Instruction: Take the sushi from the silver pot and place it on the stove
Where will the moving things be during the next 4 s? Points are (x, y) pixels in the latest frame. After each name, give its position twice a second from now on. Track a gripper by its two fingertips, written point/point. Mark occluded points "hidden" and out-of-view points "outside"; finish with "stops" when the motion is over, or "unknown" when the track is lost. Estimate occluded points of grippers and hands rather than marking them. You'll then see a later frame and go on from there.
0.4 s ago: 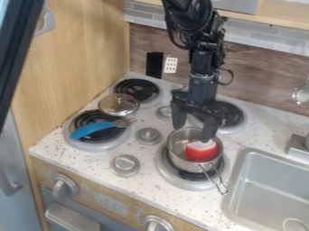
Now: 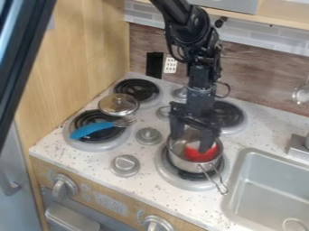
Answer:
red and white sushi: (201, 151) (199, 151) (197, 150) (196, 136) (197, 114) (190, 111) (182, 120) (180, 124) (182, 124)
black robot gripper: (175, 139)/(203, 152) (179, 144)/(205, 155) (183, 149)/(207, 158) (186, 138)/(208, 146) (188, 115)/(209, 123) (181, 112)/(202, 119) (172, 120)/(193, 127) (170, 122)/(193, 129) (168, 123)/(196, 129)

